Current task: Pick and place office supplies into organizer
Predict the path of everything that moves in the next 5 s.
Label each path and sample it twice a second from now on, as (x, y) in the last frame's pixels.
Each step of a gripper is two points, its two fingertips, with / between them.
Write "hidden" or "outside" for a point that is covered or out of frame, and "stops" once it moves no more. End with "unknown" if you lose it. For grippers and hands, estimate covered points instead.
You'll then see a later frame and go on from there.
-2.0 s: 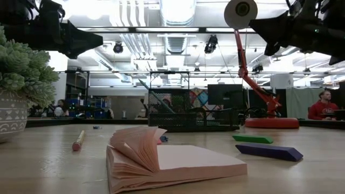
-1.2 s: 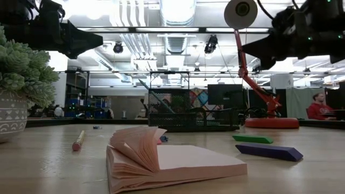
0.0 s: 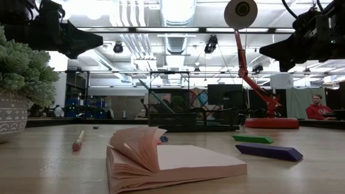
robot's left gripper: (104, 46)/(104, 44) (104, 51)/(103, 49) (106, 51)/(106, 49) (119, 43)/(117, 41) (133, 47)/(128, 46) (140, 54)/(130, 57) (130, 59)/(115, 61) (128, 77)/(110, 80) (129, 71)/(110, 72) (99, 114)/(73, 116) (90, 139)/(64, 142)
robot's right gripper: (259, 52)/(259, 52) (262, 59)/(262, 59) (262, 57)/(262, 58) (262, 57)/(262, 58) (262, 58)/(262, 58) (263, 61)/(263, 61) stops

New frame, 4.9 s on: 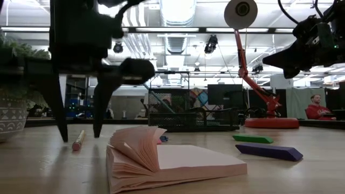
yellow pencil: (79, 140) (79, 140) (75, 142) (79, 141) (80, 141) (82, 141) (88, 141) (90, 141) (93, 140) stops
robot's left gripper: (93, 133)/(67, 136) (87, 141)/(60, 144) (76, 143)/(70, 144) (74, 152)/(73, 152) (77, 144)/(77, 144) (84, 140)/(84, 140) (91, 132)/(90, 132) (91, 131)/(91, 131) (105, 129)/(93, 130) (116, 134)/(87, 137) (113, 146)/(84, 148)

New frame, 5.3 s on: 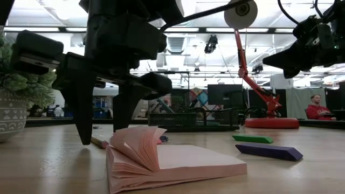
yellow pencil: (93, 140) (93, 140) (94, 140) (91, 139) (92, 139) (95, 139) (94, 139) (93, 138) (93, 138) (95, 138) (100, 136)
robot's left gripper: (113, 146)/(84, 146) (110, 148)/(80, 150) (105, 149)/(83, 151) (92, 154)/(92, 154) (100, 143)/(99, 143) (106, 136)/(105, 136) (105, 133)/(105, 133) (114, 132)/(102, 133) (101, 134)/(75, 134) (99, 138)/(88, 138) (89, 151)/(89, 151)

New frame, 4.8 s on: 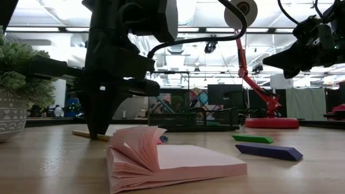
yellow pencil: (99, 136) (102, 136) (106, 135) (112, 135) (127, 135) (143, 135) stops
blue binder clip: (163, 138) (163, 138) (163, 138) (164, 138) (169, 138) (174, 137) stops
robot's left gripper: (90, 151)/(89, 151) (93, 146)/(92, 146) (101, 135)/(101, 135) (106, 130)/(106, 130) (116, 122)/(116, 122) (125, 118)/(125, 118) (141, 119)/(130, 121) (145, 122)/(131, 124) (138, 128)/(125, 128) (132, 133)/(120, 133) (129, 135)/(127, 135)

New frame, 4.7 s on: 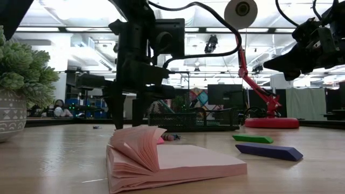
yellow pencil: (143, 135) (143, 135) (144, 133) (145, 129) (149, 111) (168, 75) (179, 57) (188, 45) (195, 37) (197, 43) (196, 48)
robot's left gripper: (132, 134)/(120, 135) (129, 135)/(128, 136) (129, 132)/(129, 132) (130, 128)/(130, 128) (133, 113)/(133, 113) (150, 85)/(150, 85) (166, 59)/(166, 59) (181, 55)/(180, 55) (186, 46)/(186, 46) (188, 50)/(188, 50) (187, 62)/(187, 62)

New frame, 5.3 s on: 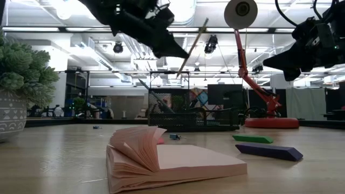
yellow pencil: (192, 48) (186, 52) (183, 56) (184, 61) (185, 64) (185, 69) (184, 73) (183, 74) (182, 76) (179, 86) (176, 97)
robot's left gripper: (185, 57)/(185, 57) (180, 58)/(180, 58) (176, 64)/(176, 64) (179, 69)/(179, 69) (180, 72)/(180, 72) (180, 79)/(180, 79) (177, 84)/(177, 84) (176, 85)/(176, 85) stops

